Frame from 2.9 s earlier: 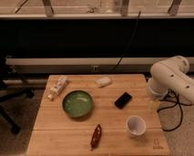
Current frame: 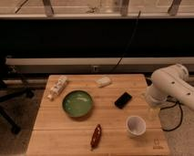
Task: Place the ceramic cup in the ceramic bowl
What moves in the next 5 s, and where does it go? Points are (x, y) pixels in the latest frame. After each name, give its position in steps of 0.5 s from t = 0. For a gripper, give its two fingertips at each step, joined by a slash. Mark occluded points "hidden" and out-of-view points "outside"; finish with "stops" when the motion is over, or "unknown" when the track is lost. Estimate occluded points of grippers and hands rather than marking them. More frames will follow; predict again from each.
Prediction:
white ceramic cup: (135, 127) (135, 127) (135, 127) (135, 127) (135, 127) (133, 125) (131, 122) (128, 120) (126, 118) (123, 115) (120, 113)
robot's right gripper: (149, 120)/(140, 98) (148, 122)/(137, 100) (147, 123)/(135, 102) (145, 125)/(133, 104) (137, 128)/(125, 107) (135, 131)/(123, 111) (131, 129)/(123, 116) (130, 126)/(125, 119) (129, 122)/(128, 121) (128, 118)/(126, 117) (125, 112)/(124, 111)

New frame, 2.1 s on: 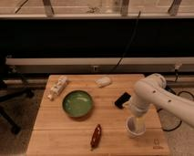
white ceramic cup: (135, 127) (133, 124) (130, 122) (128, 120) (125, 117) (122, 115) (120, 113) (117, 110) (115, 108) (112, 106) (109, 103)
robot's right gripper: (136, 129)/(124, 108) (135, 132)/(123, 111) (131, 128)/(123, 118) (129, 125)/(125, 120) (128, 121)/(127, 119) (128, 117)/(126, 116) (125, 112)/(123, 111) (120, 108)/(119, 107) (115, 105)/(113, 104) (107, 102)/(106, 101) (102, 99)/(101, 98)

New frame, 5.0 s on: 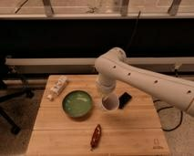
white ceramic cup: (109, 103) (107, 103) (105, 102) (103, 101) (101, 100) (99, 99) (97, 98) (95, 97) (93, 96) (91, 95) (89, 98)
robot's right gripper: (102, 99)/(101, 98) (97, 98)/(95, 97) (93, 96)/(92, 95) (92, 95)/(90, 94) (90, 94)/(89, 93) (89, 93)/(87, 92) (88, 93)/(86, 92) (87, 92)/(85, 92) (86, 93)/(85, 92) (85, 93)/(84, 92) (85, 97)/(81, 95)

